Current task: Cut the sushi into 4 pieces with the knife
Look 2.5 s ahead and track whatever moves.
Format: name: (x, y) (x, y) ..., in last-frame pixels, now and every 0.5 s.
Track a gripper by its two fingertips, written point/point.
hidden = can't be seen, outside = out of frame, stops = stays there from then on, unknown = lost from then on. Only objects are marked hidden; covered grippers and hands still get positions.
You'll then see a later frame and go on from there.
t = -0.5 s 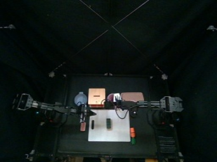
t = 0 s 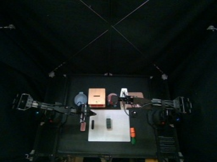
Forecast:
orange plastic knife: (112, 100) (112, 104) (112, 107) (112, 110) stops
robot's left gripper: (95, 115)/(95, 115) (95, 113)/(95, 115) (94, 105)/(94, 111) (100, 108)/(99, 116) (102, 106)/(102, 114) (101, 107)/(101, 113)
robot's right gripper: (116, 98)/(116, 98) (121, 102)/(121, 102) (121, 110)/(121, 109) (118, 111)/(118, 110) stops

